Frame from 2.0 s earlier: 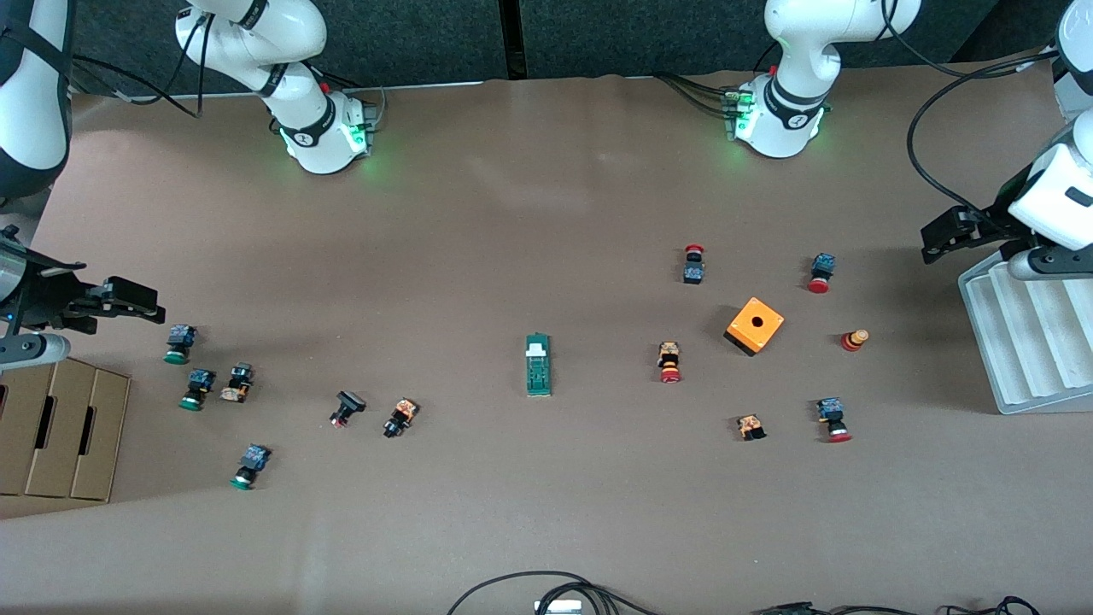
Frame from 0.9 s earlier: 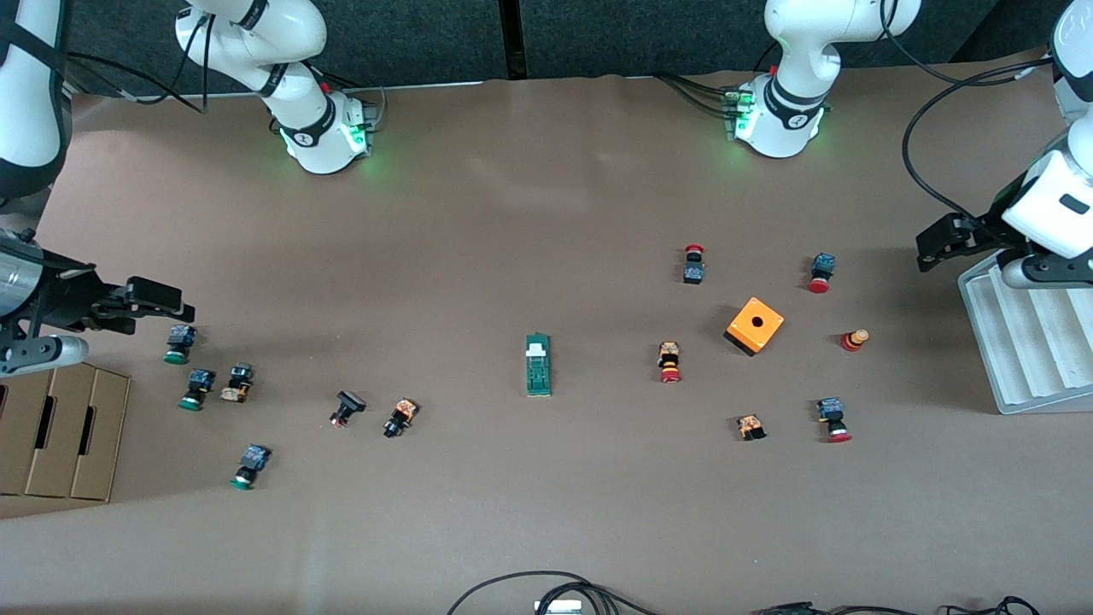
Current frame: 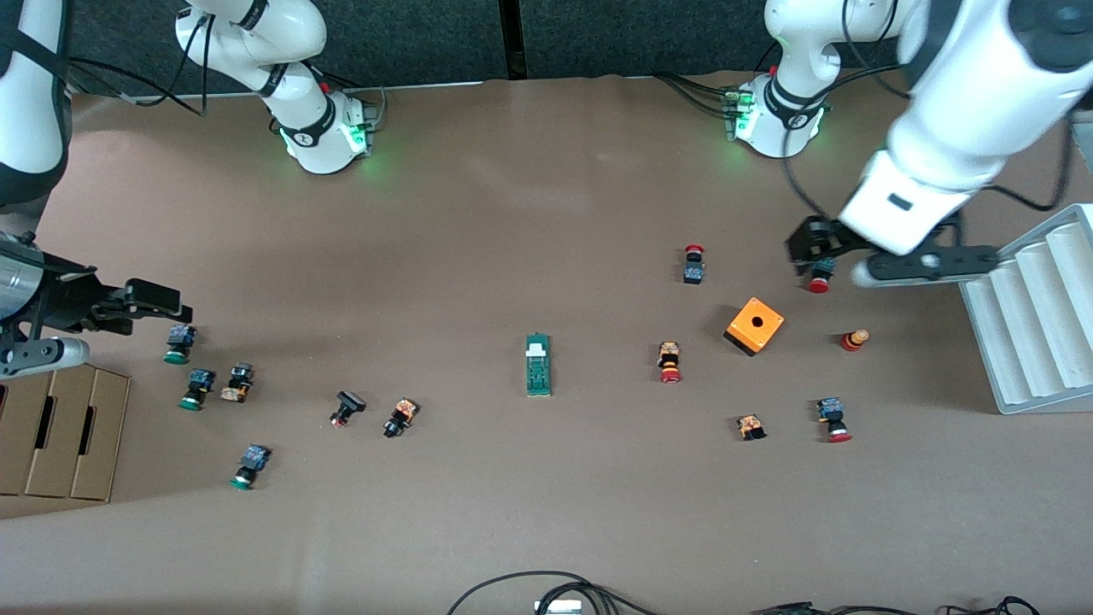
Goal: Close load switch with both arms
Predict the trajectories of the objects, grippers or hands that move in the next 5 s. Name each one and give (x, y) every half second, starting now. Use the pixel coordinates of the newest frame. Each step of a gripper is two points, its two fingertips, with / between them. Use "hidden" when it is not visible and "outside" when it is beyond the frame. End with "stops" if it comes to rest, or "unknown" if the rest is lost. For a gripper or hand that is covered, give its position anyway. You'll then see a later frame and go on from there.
robot's left gripper: (799, 271)/(868, 266) (685, 298)/(747, 286) (595, 302)/(653, 285) (532, 308)/(583, 291) (509, 312)/(556, 296) (503, 318)/(547, 308) (514, 333)/(556, 326) (516, 346)/(559, 340) (518, 345)/(555, 341) (519, 351)/(553, 349) (519, 351)/(552, 349)
robot's right gripper: (133, 329)/(189, 318) (123, 330)/(183, 318) (125, 331)/(185, 318) (134, 332)/(194, 319) (150, 339)/(209, 324) (158, 344)/(217, 329) (190, 349)/(244, 325) (209, 358)/(258, 323) (263, 352)/(303, 308) (326, 351)/(359, 305) (379, 362)/(406, 315)

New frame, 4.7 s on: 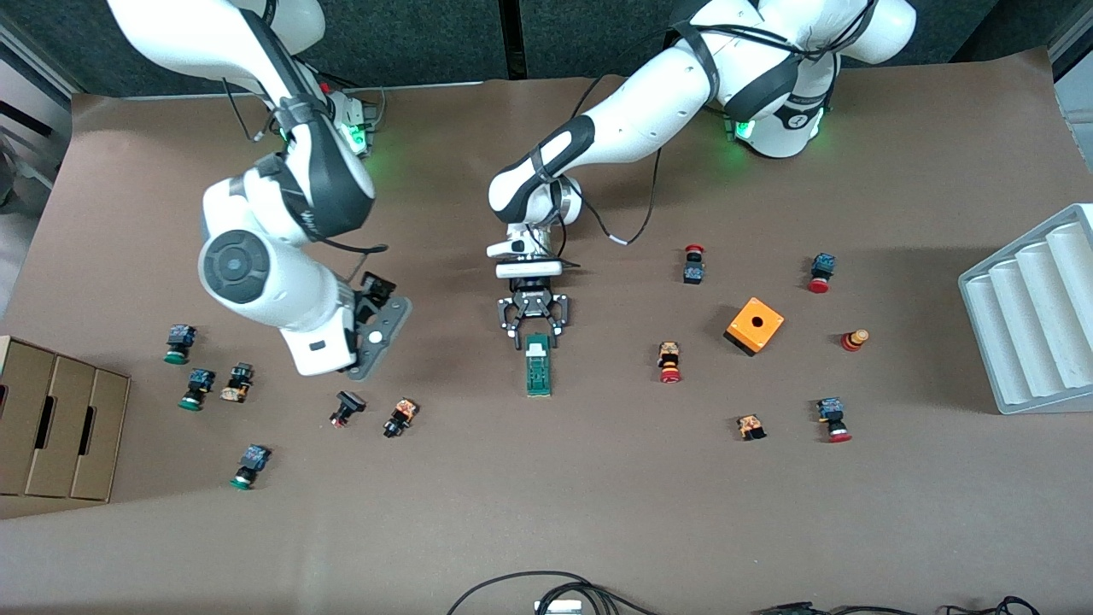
robot's right gripper: (360, 354)/(389, 308) (406, 364)/(429, 317) (438, 369)/(458, 323) (465, 381)/(482, 337) (483, 376)/(497, 332) (492, 378)/(506, 334) (508, 374)/(519, 331) (515, 378)/(525, 335) (520, 378)/(530, 336) stops

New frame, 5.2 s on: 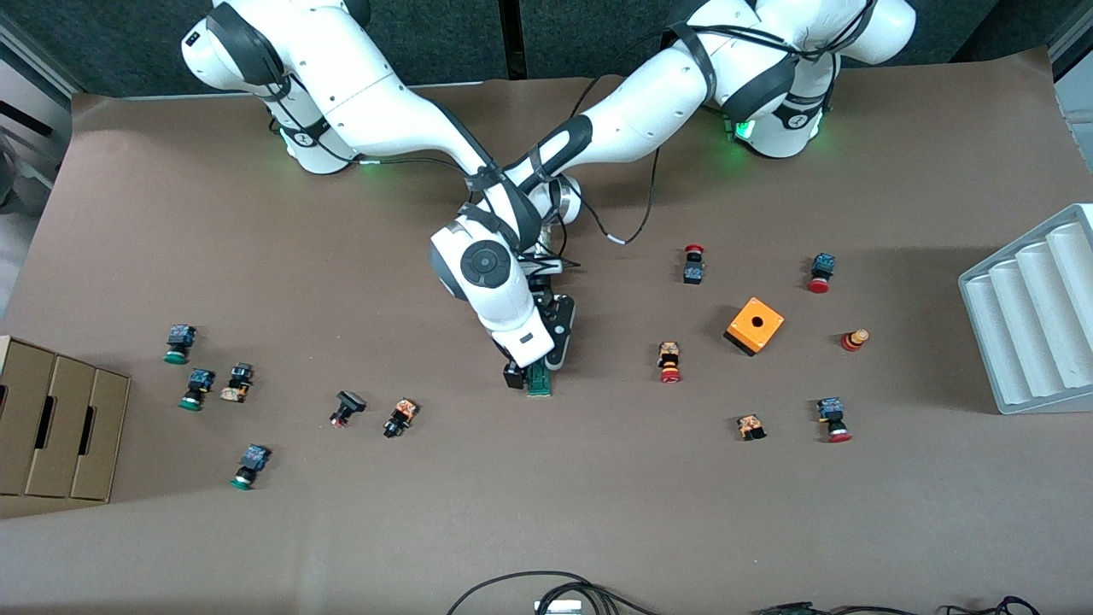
robot's right gripper: (525, 380)/(536, 339) (528, 379)/(538, 338) (527, 382)/(538, 343) (531, 378)/(539, 345) (534, 375)/(541, 346) (534, 374)/(541, 347) (534, 375)/(541, 348) (523, 384)/(529, 361) stops

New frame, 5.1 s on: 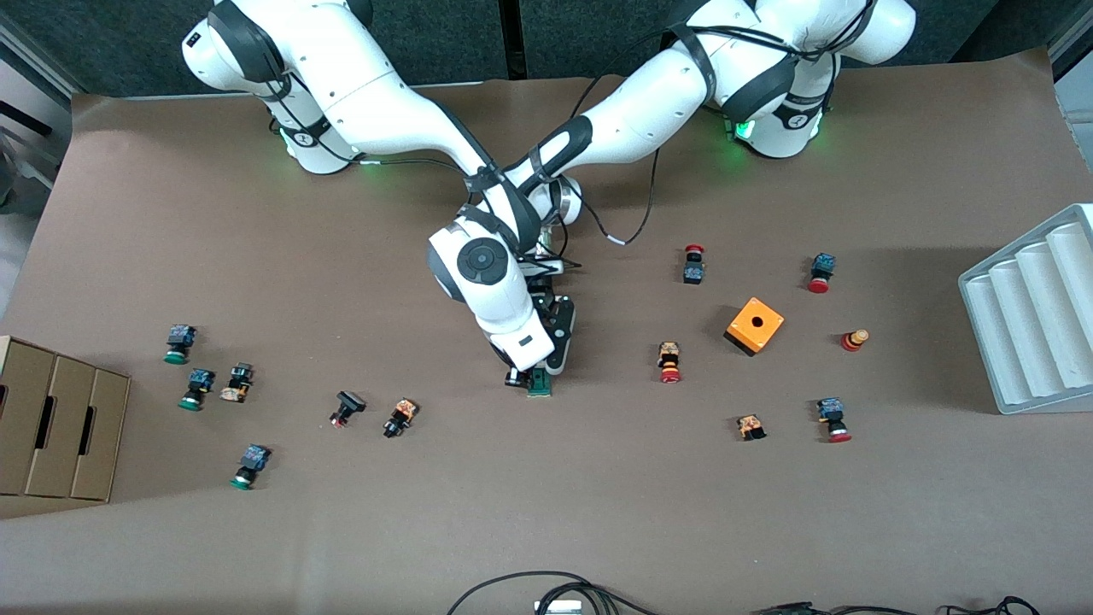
robot's right gripper: (529, 382)/(535, 361) (532, 383)/(537, 362) (531, 383)/(536, 364) (532, 384)/(536, 368) (535, 387)/(539, 370) (537, 390)/(541, 373) stops

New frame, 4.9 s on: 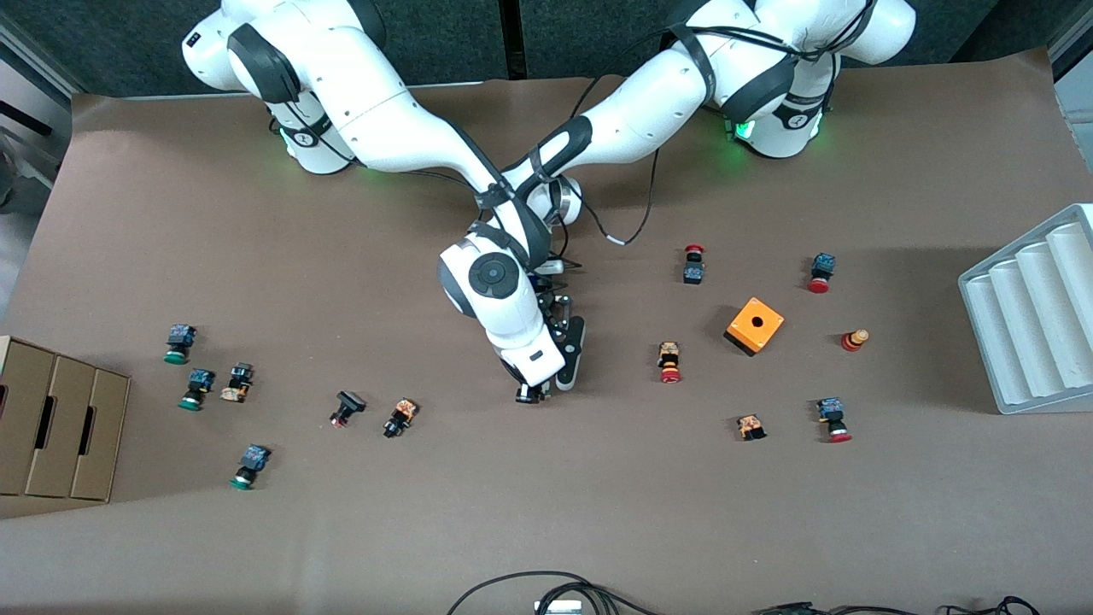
robot's left gripper: (522, 353)/(554, 350) (522, 353)/(554, 350) (522, 353)/(554, 350) (522, 353)/(554, 350) (522, 353)/(555, 350) (518, 351)/(561, 348) (520, 349)/(562, 342) (514, 338)/(557, 330) (521, 323)/(565, 322) (543, 304)/(587, 316) (610, 282)/(664, 301)
robot's right gripper: (540, 398)/(544, 381) (540, 398)/(544, 381) (540, 399)/(544, 381) (538, 412)/(547, 375) (536, 403)/(548, 358) (504, 378)/(522, 328) (407, 374)/(441, 320) (280, 382)/(330, 333) (170, 352)/(228, 325) (72, 337)/(135, 325) (64, 332)/(128, 327)

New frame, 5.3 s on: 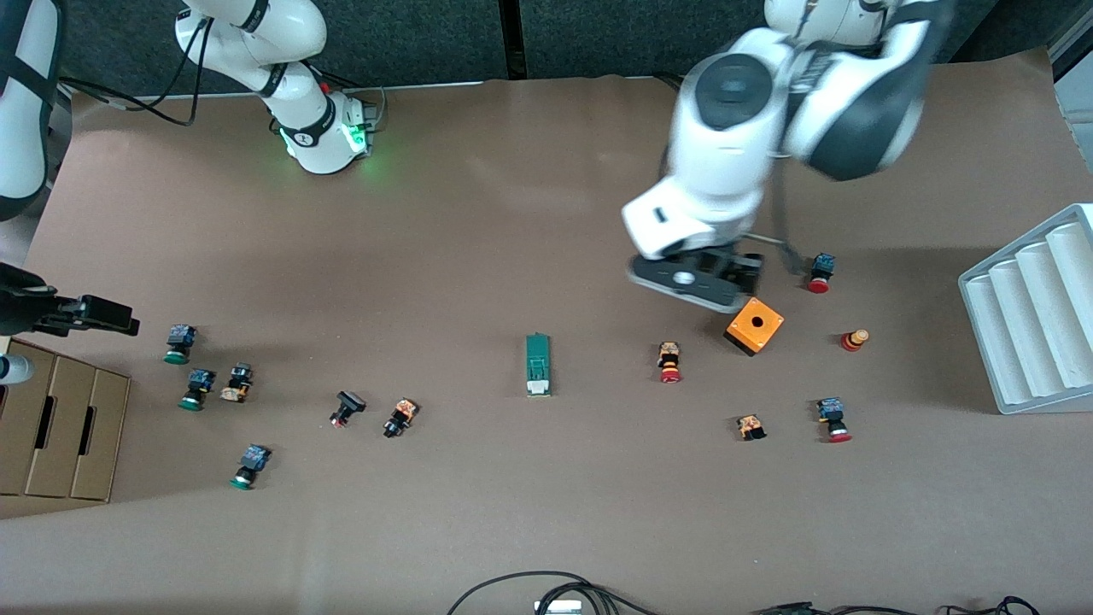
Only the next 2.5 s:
robot's left gripper: (664, 277)/(725, 297) (813, 297)/(883, 311) (875, 279)/(949, 289) (914, 259)/(988, 261) (906, 248)/(979, 251) (906, 248)/(979, 251)
robot's right gripper: (71, 331)/(135, 330) (80, 329)/(143, 332) (91, 331)/(152, 332) stops

